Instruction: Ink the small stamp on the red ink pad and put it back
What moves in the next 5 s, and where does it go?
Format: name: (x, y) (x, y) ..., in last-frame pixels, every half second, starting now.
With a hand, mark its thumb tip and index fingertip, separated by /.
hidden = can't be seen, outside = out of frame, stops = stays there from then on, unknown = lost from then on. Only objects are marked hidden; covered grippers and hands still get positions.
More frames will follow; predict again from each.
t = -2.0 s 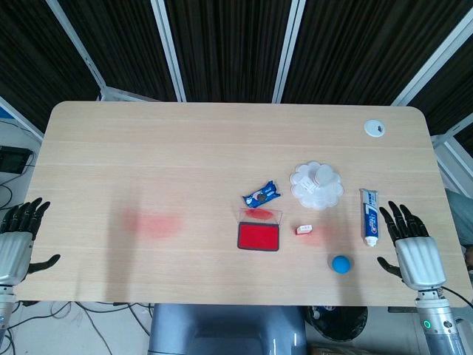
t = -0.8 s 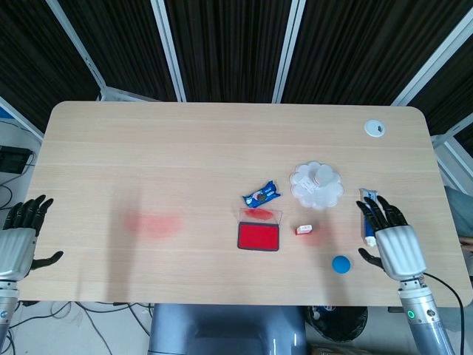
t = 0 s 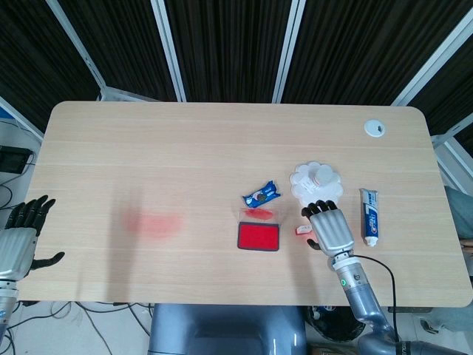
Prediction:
small white and red stamp: (304, 230) (304, 230) (304, 230) (304, 230) (304, 230) (304, 230) (304, 230) (298, 231) (278, 238) (263, 238) (258, 235)
right robot hand: (307, 240)/(302, 213) (305, 237)/(302, 214) (304, 234)/(302, 219) (301, 234)/(299, 222) (300, 234)/(299, 224) (300, 233)/(299, 224) (300, 232)/(298, 224) (293, 234)/(292, 225) (275, 242)/(272, 232) (259, 242)/(257, 231) (254, 239)/(252, 229)

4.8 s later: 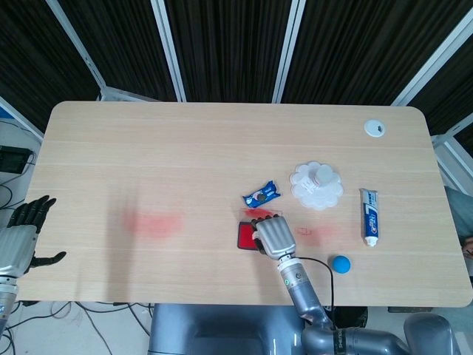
small white and red stamp: (260, 235) (254, 234) (256, 234) (256, 234) (258, 233) (260, 232) (260, 231) (264, 228) (290, 224) (305, 227) (304, 228)
right robot hand: (256, 240)/(254, 229) (251, 237)/(249, 228) (252, 237)/(250, 228) (252, 237)/(251, 228) (254, 236)/(253, 227) (256, 236)/(255, 226) (256, 235)/(255, 225) (260, 232)/(259, 222) (286, 228)/(286, 218) (302, 230)/(302, 221) (301, 231)/(301, 222)

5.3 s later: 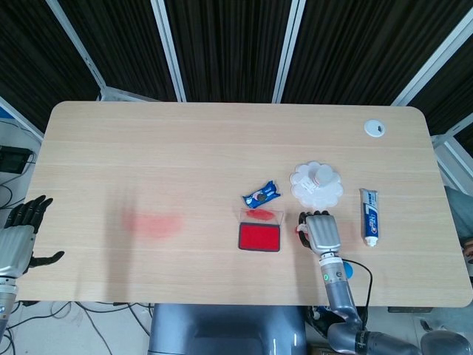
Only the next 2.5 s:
blue ball: (344, 271) hidden hidden (309, 326) hidden hidden
right robot hand: (301, 231)/(301, 222) (301, 231)/(301, 222) (302, 233)/(302, 223) (302, 237)/(301, 218) (305, 238)/(303, 204) (310, 237)/(307, 195)

